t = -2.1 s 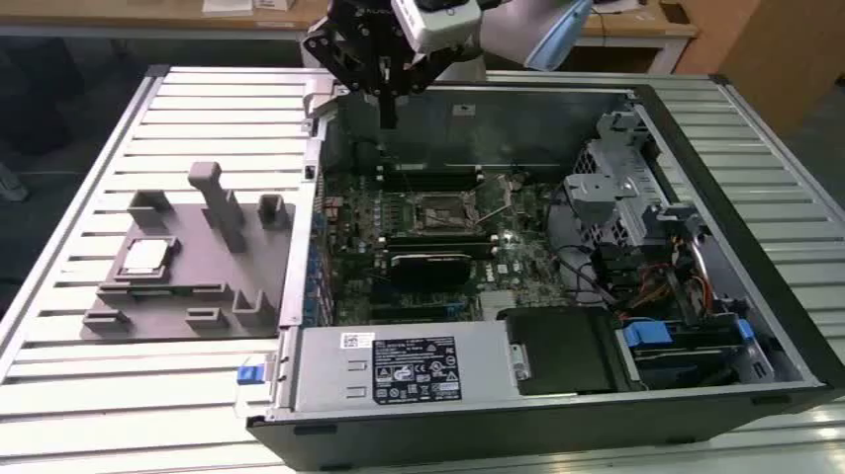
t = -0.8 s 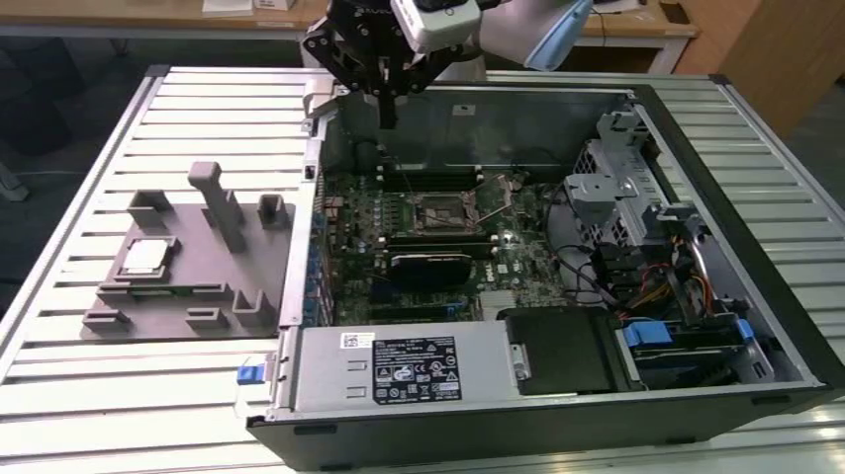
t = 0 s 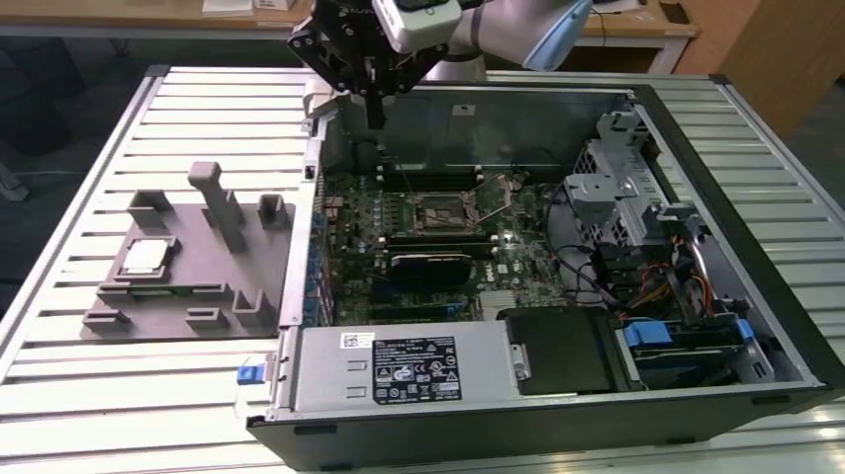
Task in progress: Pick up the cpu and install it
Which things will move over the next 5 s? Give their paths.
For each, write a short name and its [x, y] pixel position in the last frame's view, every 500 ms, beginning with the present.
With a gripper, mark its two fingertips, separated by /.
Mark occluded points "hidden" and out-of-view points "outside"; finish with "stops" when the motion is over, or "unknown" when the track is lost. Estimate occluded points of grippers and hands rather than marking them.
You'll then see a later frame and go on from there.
gripper: [378, 124]/[378, 124] [371, 124]/[371, 124] [365, 124]/[364, 123] [358, 124]/[357, 124] [349, 124]/[348, 124] [340, 124]/[339, 124] [331, 124]/[330, 123] [322, 124]/[321, 123] [313, 124]/[312, 124] [305, 124]/[304, 123] [297, 124]/[297, 123]

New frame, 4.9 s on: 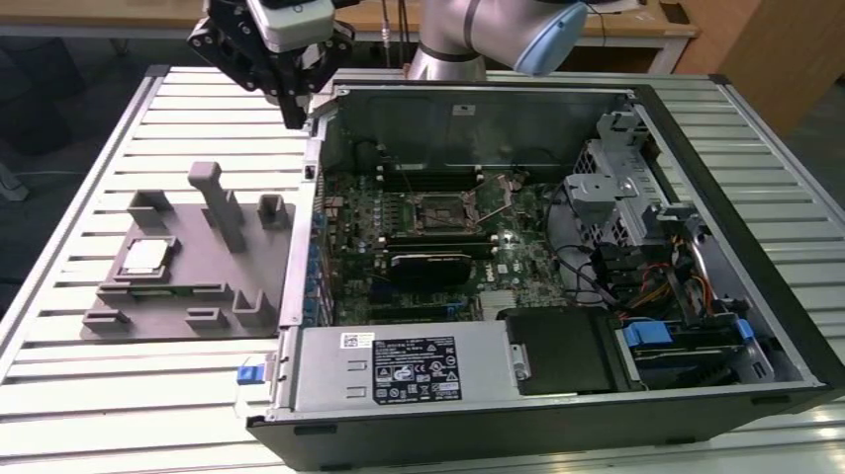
gripper: [299, 124]/[298, 124] [292, 124]/[291, 124] [285, 124]/[284, 124] [275, 125]/[275, 125] [267, 129]/[266, 129] [260, 134]/[259, 134] [253, 139]/[252, 139] [246, 143]/[245, 143] [239, 148]/[238, 148] [232, 153]/[231, 153] [223, 159]/[222, 159]

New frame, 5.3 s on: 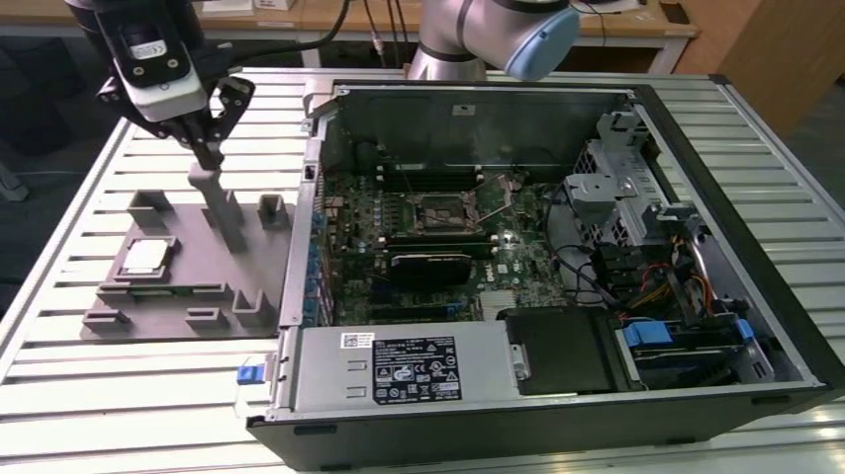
gripper: [217, 163]/[216, 163] [206, 168]/[206, 168] [195, 171]/[194, 171] [183, 173]/[182, 173] [172, 175]/[172, 175] [164, 178]/[164, 178] [160, 182]/[160, 182] [159, 184]/[158, 184] stops

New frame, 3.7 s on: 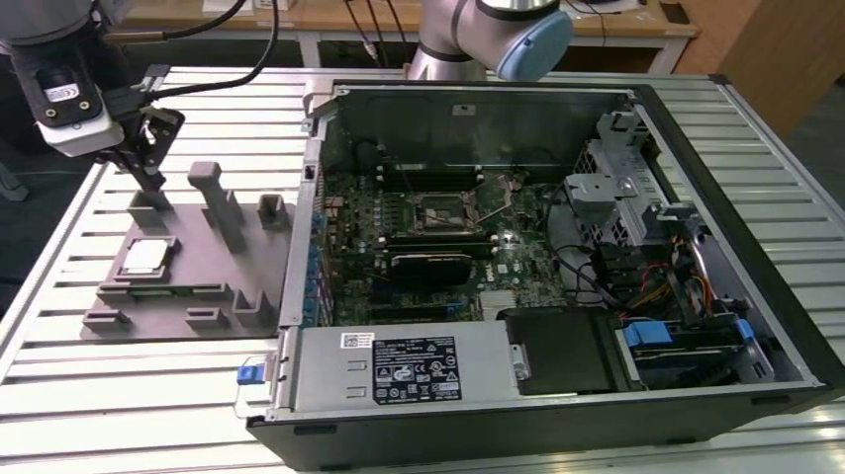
gripper: [158, 185]/[157, 185] [156, 187]/[155, 187] [155, 187]/[155, 187] [155, 187]/[154, 187] [154, 188]/[153, 188] [152, 190]/[152, 190] [151, 191]/[151, 191] [151, 194]/[150, 194] [148, 197]/[148, 197] [145, 201]/[145, 201] [145, 205]/[145, 205]

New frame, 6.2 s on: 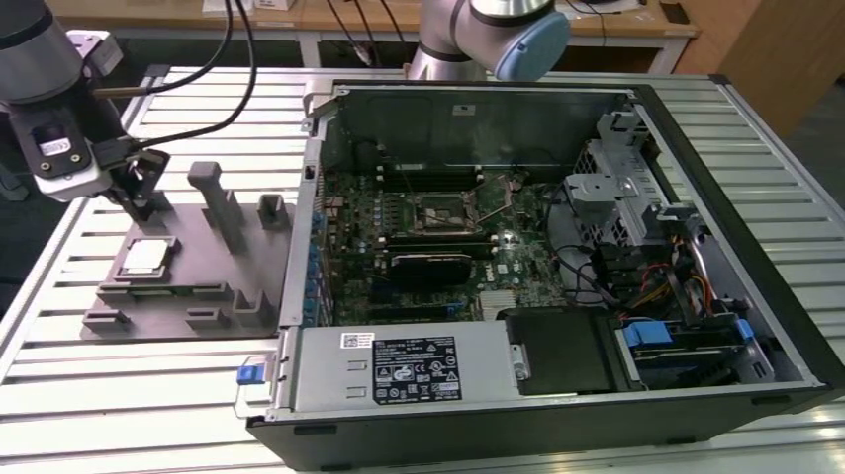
gripper: [146, 215]/[146, 215] [147, 219]/[146, 219] [147, 223]/[147, 223] [149, 228]/[148, 228] [149, 234]/[148, 234] [149, 240]/[149, 240] [147, 245]/[147, 245] [144, 248]/[143, 248] stops

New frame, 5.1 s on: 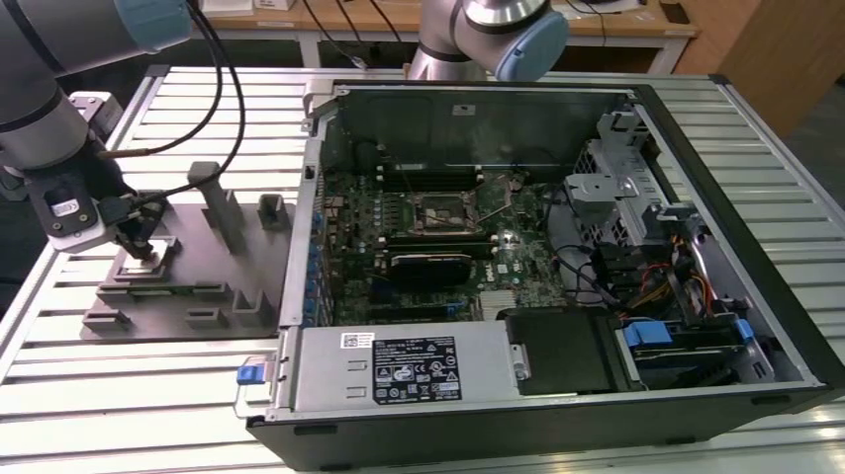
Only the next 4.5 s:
gripper: [146, 253]/[146, 253] [151, 253]/[141, 253] [160, 252]/[131, 252] [166, 251]/[122, 250] [168, 253]/[124, 252] stops

